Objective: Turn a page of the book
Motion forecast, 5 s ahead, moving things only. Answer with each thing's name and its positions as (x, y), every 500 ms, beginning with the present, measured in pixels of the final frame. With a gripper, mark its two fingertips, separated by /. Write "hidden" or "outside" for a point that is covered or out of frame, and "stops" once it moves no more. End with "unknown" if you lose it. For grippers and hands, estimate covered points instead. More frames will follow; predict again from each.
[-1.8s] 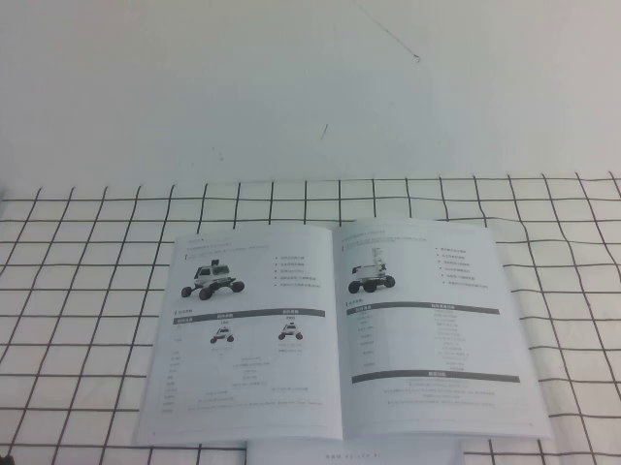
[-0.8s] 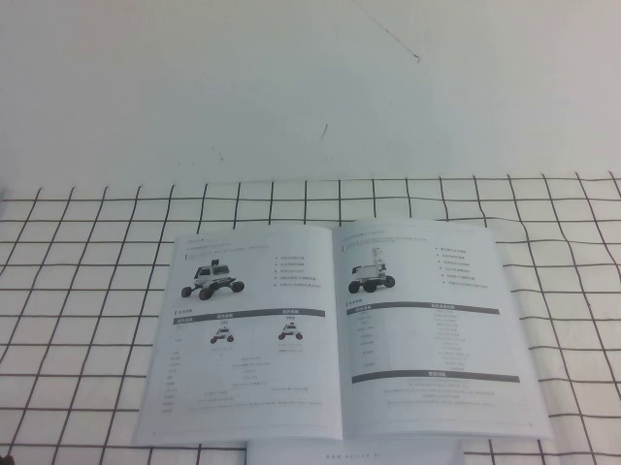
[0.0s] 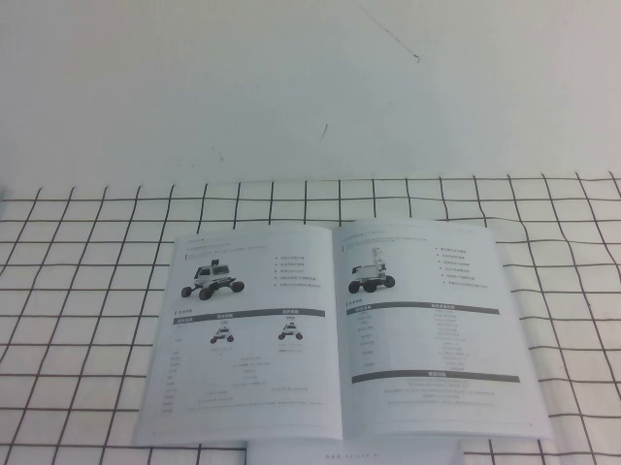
robot's left gripper: outside outside outside (20, 335)/(20, 335) (218, 293)/(218, 293) (281, 321)/(281, 321) (286, 346)/(286, 346) stops
robot's right gripper: outside outside outside outside (611, 302)/(611, 302) (543, 293)/(543, 293) (502, 329)/(526, 319) (500, 353)/(527, 346) (473, 337)/(499, 337) (442, 313)/(463, 319) (502, 303)/(532, 301)

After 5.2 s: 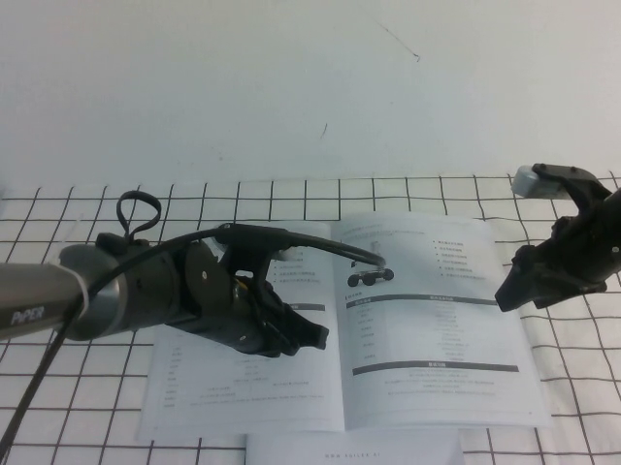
printed book page: (429, 320) (429, 320) (428, 317) (415, 307) (423, 312) (426, 314) (423, 311) (421, 309) (422, 310) (426, 315) (419, 306)
robot's left gripper: (287, 337)/(287, 337) (294, 334)/(294, 334) (296, 352)/(296, 352) stops
robot's right gripper: (503, 303)/(533, 301) (480, 320)/(509, 317) (481, 316)/(511, 312) (453, 312)/(481, 313) (422, 291)/(445, 297) (412, 279)/(433, 286) (476, 313)/(504, 310) (468, 316)/(497, 316) (418, 283)/(440, 290) (483, 310)/(510, 307) (460, 311)/(485, 312)

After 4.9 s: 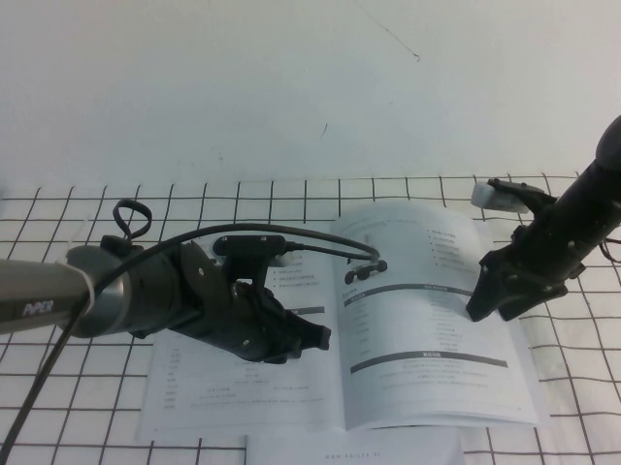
printed book page: (424, 311) (401, 289) (389, 270) (397, 270) (399, 271) (388, 267) (376, 264) (355, 257) (305, 254) (270, 271) (254, 309)
robot's left gripper: (297, 353)/(298, 353) (298, 353)/(298, 353) (298, 353)/(298, 353) (298, 347)/(298, 347) (315, 333)/(315, 333) (496, 423)/(496, 423) (487, 410)/(487, 410) (402, 357)/(402, 357) (361, 343)/(361, 343) (307, 395)/(307, 395) (284, 412)/(284, 412)
robot's right gripper: (471, 316)/(498, 315) (424, 285)/(445, 292) (398, 250)/(413, 262) (377, 227)/(390, 240) (376, 201)/(388, 214) (361, 207)/(374, 219) (359, 203)/(372, 215) (367, 196)/(381, 204) (429, 236)/(447, 228) (463, 329)/(463, 329) (457, 342)/(457, 342)

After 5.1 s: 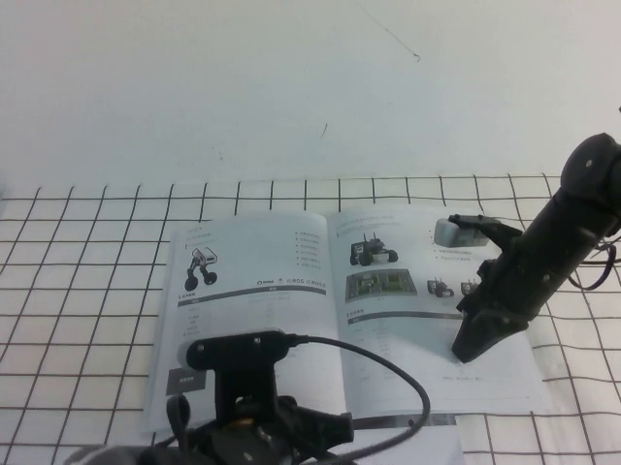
robot's left gripper: (284, 409)/(284, 409) (249, 373)/(249, 373) (265, 338)/(265, 338) (256, 302)/(256, 302) (113, 328)/(113, 328) (58, 278)/(59, 278) (56, 273)/(56, 274) outside outside stops
robot's right gripper: (461, 354)/(461, 354) (461, 374)/(461, 374) (466, 275)/(466, 275) outside outside outside outside stops

